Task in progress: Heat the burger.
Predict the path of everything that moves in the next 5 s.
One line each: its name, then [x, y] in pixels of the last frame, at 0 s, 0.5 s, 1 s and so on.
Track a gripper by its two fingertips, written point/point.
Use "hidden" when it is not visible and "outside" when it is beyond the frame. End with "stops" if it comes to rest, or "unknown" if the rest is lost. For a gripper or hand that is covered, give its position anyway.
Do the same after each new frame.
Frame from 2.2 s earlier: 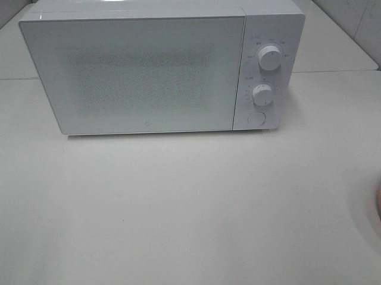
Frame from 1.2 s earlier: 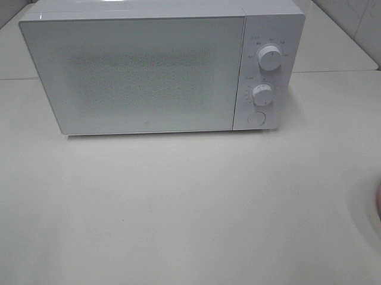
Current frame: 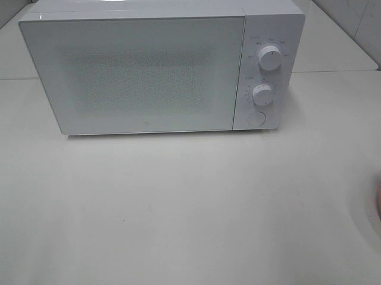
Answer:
black robot gripper: outside outside outside [335, 52]/[337, 50] [299, 72]/[302, 70] [280, 95]/[283, 93] [286, 106]/[287, 103] [283, 119]/[284, 115] [280, 121]/[281, 117] [272, 123]/[273, 120] [260, 121]/[261, 118]

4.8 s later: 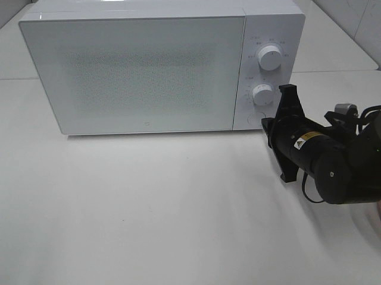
white microwave door: [138, 75] [138, 75] [138, 75] [134, 86] [113, 121] [91, 137] [89, 139] stops
black robot gripper: [263, 123]/[264, 119] [257, 120]/[258, 116] [253, 120]/[254, 116] [251, 119]/[252, 116] [251, 119]/[252, 116] [253, 121]/[254, 117] [253, 132]/[255, 128] [264, 132]/[266, 128] [295, 148]/[296, 145] [329, 190]/[332, 188] [352, 207]/[368, 203]

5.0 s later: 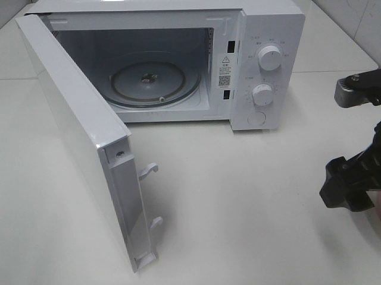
black robot gripper: [352, 207]/[368, 203] [380, 210]/[380, 199] [379, 215]/[380, 201] [377, 220]/[380, 204] [376, 224]/[380, 207] [378, 226]/[380, 210] [380, 227]/[380, 214] [380, 227]/[380, 216] [380, 217]/[380, 211] [380, 202]/[380, 197] [380, 195]/[380, 189]

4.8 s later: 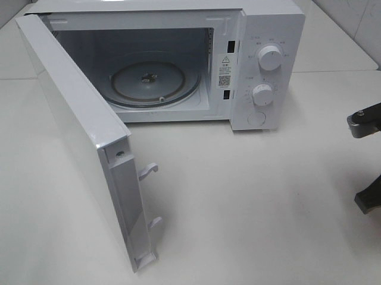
pink plate: hidden [380, 166] [378, 168] [368, 168] [326, 159] [284, 151] [260, 145] [249, 141] [237, 136] [220, 129] [201, 121]
burger: hidden hidden hidden [351, 138] [305, 134] [258, 129] [234, 125] [225, 121] [215, 117] [200, 112] [183, 105]
black robot gripper: [380, 199]/[380, 193] [380, 189]/[380, 183] [372, 185]/[373, 178] [358, 177]/[360, 170] [329, 159]/[328, 151] [300, 141]/[297, 133] [286, 130]/[282, 121] [283, 122]/[279, 113] [277, 116]/[273, 107] [262, 112]/[258, 103] [243, 105]/[239, 97]

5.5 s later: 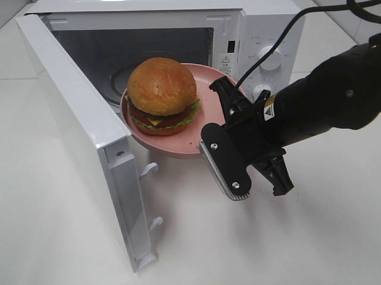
pink plate: [181, 111] [172, 102] [163, 97] [154, 95] [148, 91] [151, 83] [152, 81] stops
burger: [162, 96] [152, 88] [143, 85] [134, 84] [129, 78] [133, 68] [135, 66] stops
black robot gripper: [216, 94]/[211, 86] [203, 85]/[199, 77] [189, 81]/[185, 73] [176, 80]/[172, 72] [166, 73]/[163, 66] [165, 67]/[163, 60] [166, 73]/[163, 56] [167, 82]/[164, 54] [171, 92]/[168, 52] [187, 108]/[186, 51] [205, 123]/[210, 43]

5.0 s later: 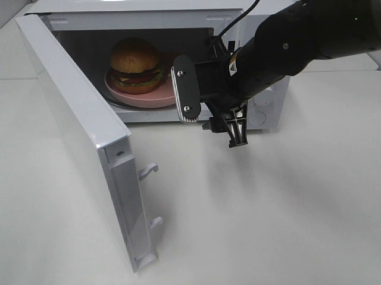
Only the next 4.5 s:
black robot gripper: [205, 123]/[210, 43] [212, 126]/[232, 45] [239, 132]/[253, 74] [292, 128]/[318, 64] [366, 180]/[371, 127] outside outside outside outside outside

